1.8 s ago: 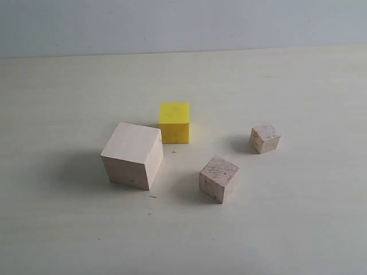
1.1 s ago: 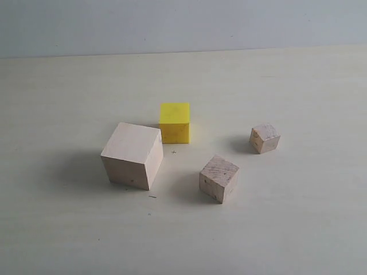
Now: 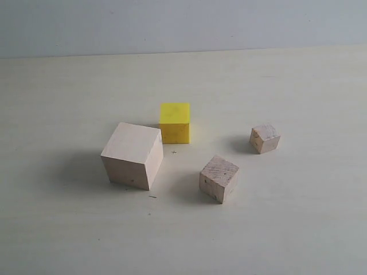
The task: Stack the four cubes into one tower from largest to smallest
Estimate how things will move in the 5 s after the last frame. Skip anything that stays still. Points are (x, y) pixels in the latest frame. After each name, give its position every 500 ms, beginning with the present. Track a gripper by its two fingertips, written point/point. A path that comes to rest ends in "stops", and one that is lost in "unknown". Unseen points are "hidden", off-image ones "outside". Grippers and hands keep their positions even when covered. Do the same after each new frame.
large wooden cube: (133, 155) (133, 155) (133, 155) (134, 154) (141, 147) (148, 140) (154, 133) (157, 128) (158, 125) (160, 126) (166, 126)
yellow cube: (175, 123) (175, 123) (175, 123) (175, 122) (177, 120) (180, 118) (182, 115) (184, 111) (185, 109) stops
robot's left gripper: outside outside (61, 42)/(62, 42) (76, 68)/(77, 68) (107, 181)/(107, 181) (124, 175)/(125, 175) (155, 157)/(156, 157) (158, 163)/(159, 163) (116, 134)/(116, 134) (120, 120)/(120, 120) (144, 130)/(145, 130)
robot's right gripper: outside outside (296, 95)/(296, 95) (287, 88)/(287, 88) (288, 99)/(289, 99) (289, 102)/(289, 102) (291, 102)/(291, 102) (291, 102)/(291, 102) (292, 107)/(293, 107) stops

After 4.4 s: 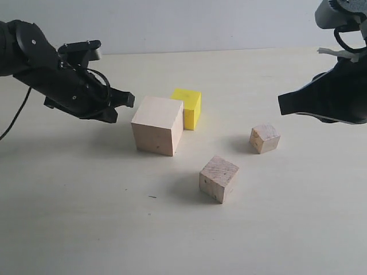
large wooden cube: (158, 125) (165, 126) (167, 127) stops
robot's left gripper: (116, 120)/(117, 120) (139, 129)/(139, 129) (147, 130)/(147, 130) (147, 131)/(147, 131) (147, 134)/(147, 134) (147, 136)/(148, 136) (147, 138)/(148, 138) (131, 107)/(131, 107) (105, 76)/(105, 76) (80, 59)/(81, 59) (10, 46)/(10, 46)
robot's right gripper: (292, 107)/(293, 107) (293, 109)/(293, 109) (294, 110)/(294, 110) (296, 107)/(296, 107) (296, 107)/(296, 107) (296, 107)/(296, 107) (296, 107)/(296, 107) (291, 90)/(292, 90) (246, 12)/(247, 12) (218, 34)/(218, 34) (202, 66)/(207, 66)

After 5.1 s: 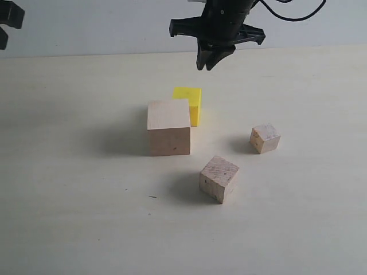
yellow cube: (186, 107) (186, 107) (186, 107) (186, 107) (186, 107) (186, 106) (185, 106) (183, 106) (172, 105) stops
robot's left gripper: outside outside outside outside outside outside outside/(0, 32) (1, 31)/(1, 31) (1, 31)/(1, 31) (2, 32)/(3, 32) (60, 77)/(61, 78)
robot's right gripper: (198, 67)/(208, 68) (166, 63)/(200, 73) (169, 55)/(203, 68) (171, 67)/(203, 80) (171, 77)/(203, 89) (169, 82)/(200, 94) (172, 74)/(203, 85) (172, 75)/(204, 86) (170, 87)/(201, 99) (168, 75)/(199, 88) (183, 60)/(212, 69)

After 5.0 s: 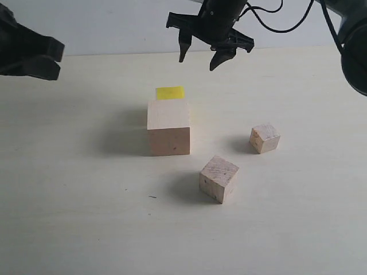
yellow cube: (170, 105) (170, 105) (170, 105) (170, 105) (173, 106) (178, 106) (190, 107) (197, 108) (202, 108) stops
robot's left gripper: (60, 77)/(61, 78) (96, 74)/(97, 74) (132, 81)/(133, 81) (143, 88)/(143, 88) (156, 95)/(156, 95) (161, 95)/(161, 95) (169, 103)/(169, 103) (183, 96)/(184, 96) (187, 99)/(187, 99) (167, 76)/(167, 76) (115, 24)/(115, 24)
robot's right gripper: (183, 60)/(212, 69) (209, 63)/(210, 63) (222, 59)/(223, 59) (237, 52)/(237, 52) (248, 36)/(248, 36) (244, 32)/(244, 32) (242, 32)/(243, 32) (242, 32)/(242, 32) (248, 32)/(248, 32) (251, 41)/(255, 42) (213, 48)/(242, 61)

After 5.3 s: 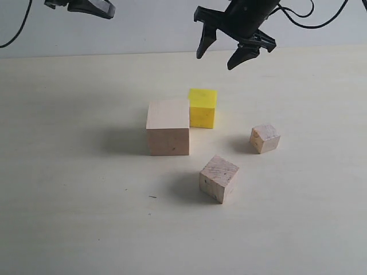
yellow cube: (202, 108) (202, 108) (202, 108) (202, 108) (202, 108) (202, 108) (202, 108) (202, 108) (205, 108) (225, 60) (221, 21)
robot's left gripper: (113, 14)/(113, 14) outside (111, 3)/(112, 3) (112, 11)/(112, 11) (113, 10)/(113, 10) (115, 8)/(115, 8) (115, 7)/(116, 7) (116, 6)/(116, 6) (116, 6)/(116, 6) (115, 7)/(115, 7) (88, 18)/(88, 18)
robot's right gripper: (200, 55)/(230, 67) (179, 43)/(207, 60) (190, 50)/(222, 62) (179, 62)/(213, 71) (183, 84)/(215, 91) (184, 85)/(219, 89) (182, 86)/(223, 92) (184, 99)/(223, 105) (192, 100)/(221, 103) (208, 51)/(240, 49) (198, 14)/(235, 17)

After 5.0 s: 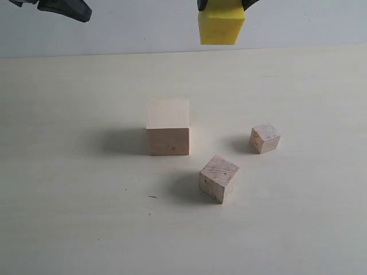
yellow cube: (221, 21) (183, 62) (174, 89) (174, 96) (174, 102) (171, 98) (169, 95) (169, 96) (168, 97) stops
robot's left gripper: (88, 18)/(88, 18) (77, 25)/(77, 25) (79, 28)/(79, 28) (91, 28)/(92, 28) (91, 27)/(92, 27) (91, 25)/(92, 25) stops
robot's right gripper: (198, 14)/(235, 17) (157, 53)/(197, 56) (152, 80)/(190, 85) (158, 93)/(194, 96) (157, 99)/(193, 102) (149, 80)/(185, 85) (151, 87)/(186, 90) (149, 89)/(185, 90) (149, 89)/(185, 90) (149, 89)/(185, 90) (143, 90)/(186, 91)

